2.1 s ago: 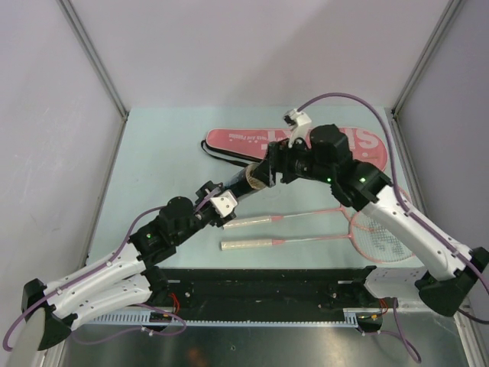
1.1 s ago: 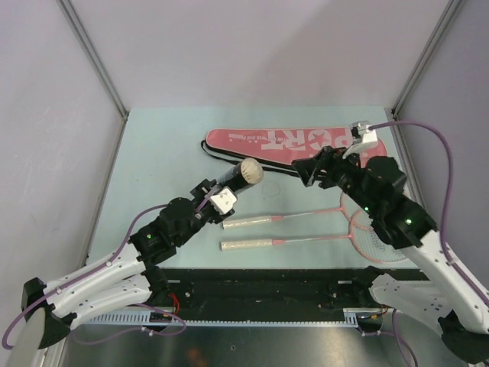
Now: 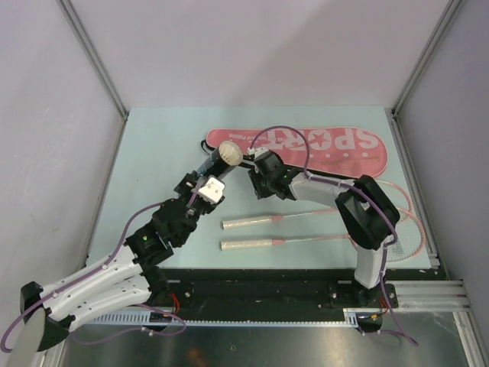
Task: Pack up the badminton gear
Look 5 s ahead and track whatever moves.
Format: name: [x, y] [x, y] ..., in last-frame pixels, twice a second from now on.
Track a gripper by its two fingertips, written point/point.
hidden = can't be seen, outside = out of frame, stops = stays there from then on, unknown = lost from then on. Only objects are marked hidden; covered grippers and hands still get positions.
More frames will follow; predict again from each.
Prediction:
black shuttlecock tube: [201, 183] [201, 183] [208, 186] [212, 190] [215, 192] stops
clear plastic tube lid: hidden hidden [270, 176] [266, 172] [260, 168] [255, 167] [250, 169] [246, 169] [243, 168] [245, 168] [248, 168]
robot's left gripper: [197, 173]/[214, 183] [198, 173]/[215, 184] [207, 175]/[223, 188] [214, 177]/[229, 191] [218, 180]/[232, 194] [218, 182]/[231, 196] [217, 182]/[231, 197] [217, 182]/[230, 197] [214, 184]/[227, 198] [212, 187]/[225, 202] [216, 186]/[229, 201]
robot's right gripper: [257, 192]/[264, 189] [263, 190]/[263, 190] [271, 176]/[271, 176] [276, 171]/[276, 171] [255, 171]/[255, 171] [250, 172]/[250, 172] [244, 176]/[244, 176] [239, 173]/[239, 173] [235, 174]/[235, 174] [234, 173]/[234, 173] [249, 166]/[253, 166]

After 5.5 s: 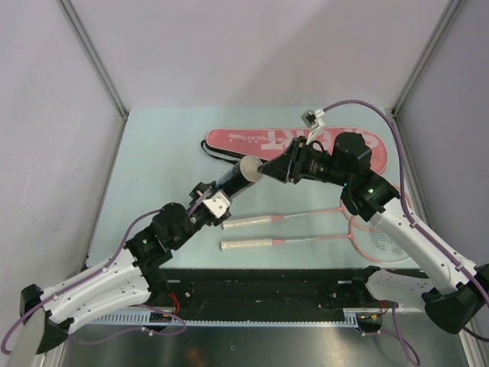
black shuttlecock tube: [215, 194] [216, 193] [216, 193] [211, 195] [214, 193] [215, 192] [214, 192] [214, 192] [214, 193] [214, 193] [205, 176]
clear plastic tube lid: [251, 168] [253, 166] [253, 165] [245, 169] [248, 167] [250, 166] [249, 165] [248, 165] [248, 166] [248, 167] [237, 140]
robot's left gripper: [217, 184]/[231, 198] [218, 184]/[231, 198] [218, 183]/[232, 198] [212, 184]/[226, 198] [217, 182]/[231, 197] [218, 182]/[232, 196] [217, 182]/[231, 196] [217, 181]/[231, 195] [215, 183]/[229, 197] [216, 181]/[230, 196] [211, 170]/[226, 182]
robot's right gripper: [259, 167]/[262, 166] [262, 166]/[269, 163] [262, 165]/[270, 162] [246, 165]/[250, 164] [258, 163]/[271, 159] [260, 165]/[265, 163] [259, 163]/[267, 160] [260, 162]/[271, 158] [252, 165]/[262, 161] [269, 150]/[282, 147] [275, 164]/[290, 161]

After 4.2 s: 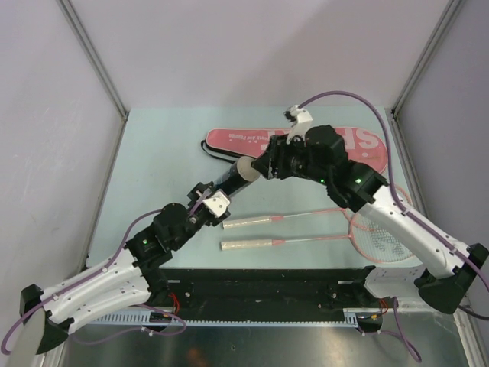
black shuttlecock tube: [214, 194] [211, 188] [196, 172] [173, 183] [162, 175] [154, 164] [150, 153] stops
clear plastic tube lid: [248, 168] [245, 159] [232, 129] hidden hidden hidden hidden hidden hidden hidden [163, 112]
robot's left gripper: [215, 184]/[228, 198] [215, 180]/[230, 193] [191, 161]/[207, 168] [169, 166]/[185, 172] [151, 160]/[166, 164] [145, 160]/[159, 165] [145, 140]/[159, 145] [145, 138]/[163, 145] [145, 138]/[165, 145] [141, 123]/[164, 129] [242, 130]/[260, 140]
robot's right gripper: [253, 163]/[264, 159] [271, 153]/[285, 148] [279, 182]/[294, 178] [285, 190]/[301, 187] [285, 185]/[300, 182] [277, 187]/[290, 184] [274, 189]/[287, 187] [275, 186]/[288, 184] [275, 185]/[287, 183] [275, 185]/[288, 183] [304, 165]/[315, 174]

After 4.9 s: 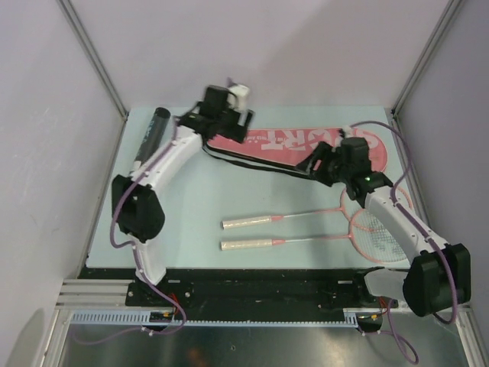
pink racket bag: [300, 150] [300, 150] [300, 150] [300, 150] [300, 150] [300, 150] [298, 153] [296, 159] [294, 165] [293, 162] [294, 159]
robot's left gripper: [227, 126]/[246, 134] [290, 150]/[301, 161] [288, 159]/[296, 168] [278, 165]/[285, 171] [261, 163]/[270, 168] [257, 161]/[271, 167] [256, 161]/[274, 169] [275, 162]/[288, 183] [284, 170]/[285, 175] [285, 156]/[285, 156] [286, 143]/[286, 143]
robot's right gripper: [296, 167]/[308, 174] [325, 159]/[330, 171] [325, 164]/[328, 174] [304, 165]/[313, 171] [292, 171]/[304, 171] [287, 175]/[300, 172] [292, 175]/[292, 175] [293, 170]/[293, 170] [294, 171]/[294, 171] [310, 159]/[327, 164] [320, 175]/[329, 179]

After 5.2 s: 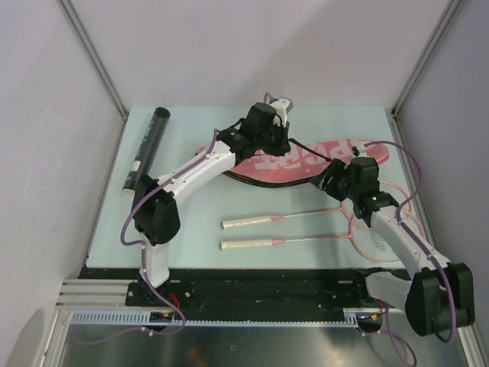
pink racket bag: [295, 161] [296, 163] [295, 163] [294, 163] [290, 163] [275, 178] [266, 186] [265, 186] [262, 188] [258, 190] [255, 188]
robot's left gripper: [290, 149]/[290, 149] [295, 153]/[295, 153] [297, 155]/[297, 155] [299, 156]/[299, 156] [292, 154]/[294, 154] [274, 153]/[289, 163] [286, 174]/[290, 177] [280, 175]/[288, 182] [277, 173]/[277, 173] [275, 173]/[275, 173] [251, 160]/[258, 163]
robot's right gripper: [312, 180]/[323, 186] [313, 178]/[321, 184] [315, 178]/[319, 182] [315, 177]/[319, 181] [315, 171]/[315, 171] [301, 166]/[301, 166] [295, 170]/[295, 170] [294, 170]/[294, 170] [292, 169]/[292, 169] [280, 177]/[288, 180] [268, 167]/[268, 167]

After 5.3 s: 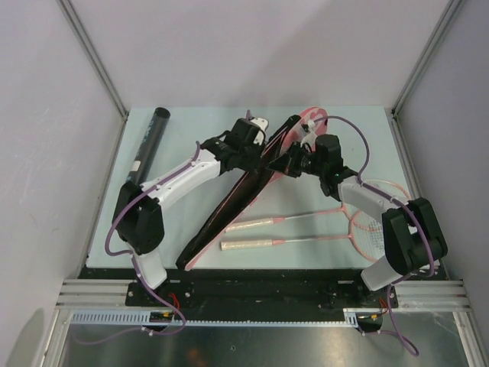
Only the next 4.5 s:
pink racket bag: [252, 186] [252, 183] [245, 181] [226, 183] [226, 180] [222, 180] [220, 177] [217, 177] [211, 177] [208, 176]
pink badminton racket: [325, 238] [325, 238] [325, 238] [325, 238] [325, 238] [325, 238] [325, 238] [327, 229] [318, 192] [290, 148]
robot's left gripper: [246, 162]/[257, 166] [253, 171]/[259, 173] [233, 161]/[233, 161] [220, 164]/[220, 164] [215, 162]/[215, 162] [209, 162]/[209, 162] [208, 160]/[208, 160] [206, 160]/[206, 160] [203, 160]/[203, 160] [202, 155]/[202, 155]
robot's right gripper: [267, 165]/[267, 165] [269, 160]/[269, 160] [274, 156]/[281, 159] [296, 183]/[316, 197] [334, 222]/[345, 240] [337, 226]/[344, 241] [336, 233]/[340, 242] [338, 233]/[338, 233] [325, 187]/[325, 187] [274, 146]/[274, 146]

